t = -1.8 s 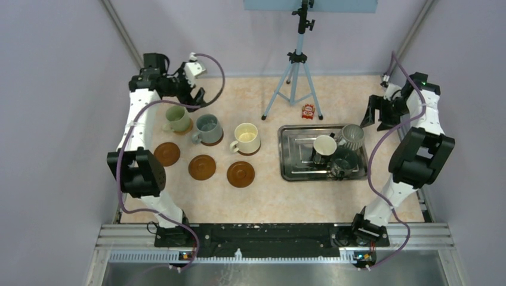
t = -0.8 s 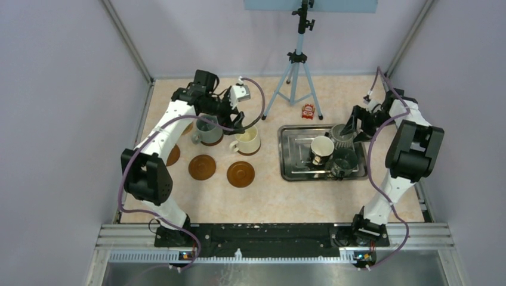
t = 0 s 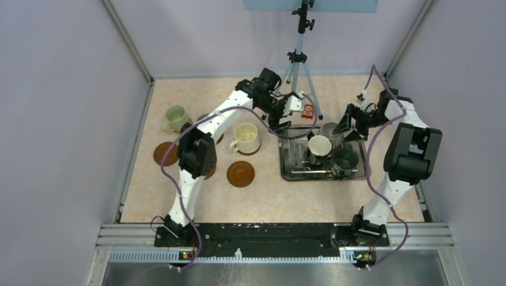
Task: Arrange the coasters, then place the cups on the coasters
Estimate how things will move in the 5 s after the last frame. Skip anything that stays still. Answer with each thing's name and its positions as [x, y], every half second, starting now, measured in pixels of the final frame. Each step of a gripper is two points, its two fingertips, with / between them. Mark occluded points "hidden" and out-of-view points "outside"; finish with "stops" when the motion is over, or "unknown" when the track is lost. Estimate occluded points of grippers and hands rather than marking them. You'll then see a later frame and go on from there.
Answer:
black mug with white interior: [319, 149] [319, 149] [319, 149] [319, 151] [318, 153] [317, 153] [308, 134] [251, 96] [175, 88] [149, 119] [153, 138]
robot's left gripper: [291, 117]/[288, 135] [312, 128]/[304, 146] [312, 135]/[304, 149] [306, 144]/[301, 152] [307, 147]/[304, 153] [304, 153]/[303, 155] [297, 149]/[297, 151] [253, 99]/[254, 101] [167, 103]/[169, 104] [140, 139]/[142, 140] [148, 151]/[149, 153]
robot's right gripper: [333, 133]/[344, 140] [347, 132]/[358, 140] [350, 133]/[360, 141] [349, 132]/[360, 141] [350, 132]/[360, 141] [351, 132]/[361, 141] [351, 132]/[361, 141] [350, 130]/[361, 140] stops

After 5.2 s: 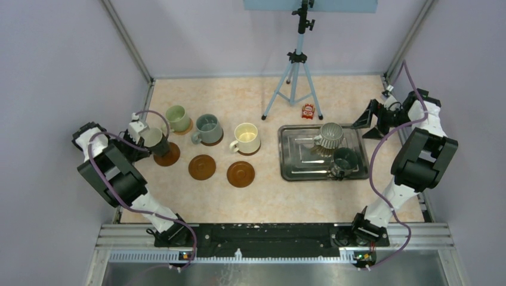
robot's left gripper: [148, 153]/[150, 154] [152, 153]/[153, 154] [154, 156]/[155, 157] [153, 155]/[156, 158] [148, 152]/[156, 161] [131, 133]/[141, 148] [183, 82]/[195, 99] [277, 107]/[285, 125] [309, 143]/[314, 155] [313, 138]/[317, 147] [318, 139]/[319, 141]

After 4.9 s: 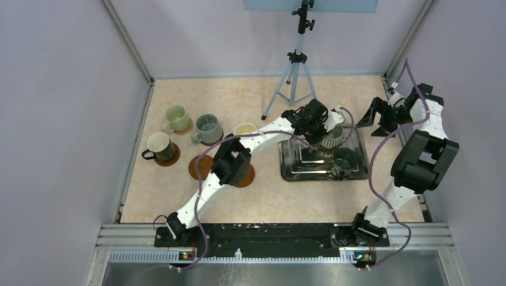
ribbed grey mug: [331, 137] [330, 137] [323, 124] [271, 90] [202, 105] [202, 144] [201, 156] [200, 162] stops
robot's left gripper: [317, 138]/[319, 142] [316, 140]/[317, 142] [316, 131]/[317, 133] [256, 94]/[258, 96] [192, 116]/[195, 118] [189, 153]/[191, 155] [186, 165]/[187, 167] [187, 169]/[188, 171] [186, 170]/[189, 174] [183, 167]/[189, 177] [177, 135]/[187, 151]

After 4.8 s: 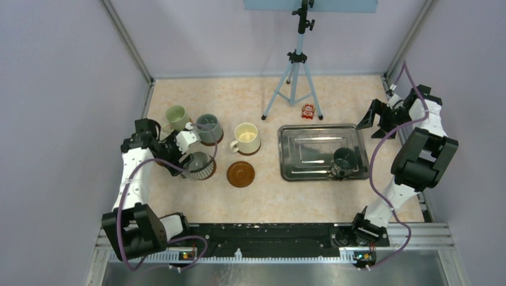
dark green mug: [344, 161] [344, 161] [344, 161] [345, 161] [347, 162] [349, 162] [347, 161] [343, 155] [336, 143] [325, 133] [275, 140]
robot's left gripper: [179, 154]/[188, 169] [203, 112]/[213, 129] [275, 125]/[284, 142] [322, 159]/[332, 177] [333, 161]/[347, 178] [330, 161]/[340, 172] [328, 162]/[335, 170] [327, 161]/[329, 162] [318, 154]/[319, 156] [316, 140]/[318, 142] [266, 147]/[267, 149]
robot's right gripper: [356, 128]/[371, 137] [356, 128]/[370, 137] [358, 130]/[374, 138] [364, 131]/[383, 140] [370, 129]/[390, 138] [371, 130]/[392, 138] [371, 130]/[392, 138] [371, 130]/[392, 138] [368, 133]/[389, 141] [363, 137]/[384, 142] [360, 128]/[381, 133]

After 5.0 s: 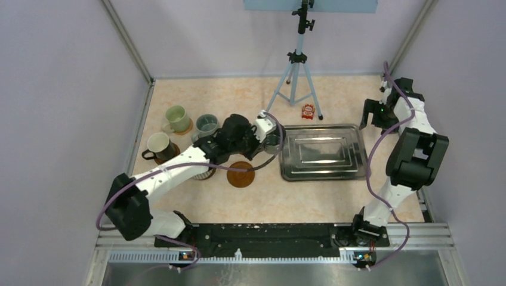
dark green mug: [270, 141] [250, 154] [244, 162] [244, 166] stops
robot's left gripper: [262, 147]/[264, 149] [238, 165]/[239, 166] [231, 167]/[233, 169] [231, 173]/[232, 175] [231, 173]/[234, 177] [229, 171]/[234, 178] [229, 171]/[234, 182] [229, 177]/[233, 187] [227, 169]/[233, 184] [228, 144]/[239, 162] [218, 97]/[235, 109]
robot's right gripper: [360, 128]/[380, 133] [358, 126]/[378, 131] [358, 126]/[379, 131] [359, 126]/[379, 131] [358, 126]/[378, 131] [358, 127]/[378, 132] [358, 127]/[378, 132] [358, 127]/[378, 132] [356, 127]/[376, 131] [352, 127]/[370, 131] [351, 120]/[369, 124]

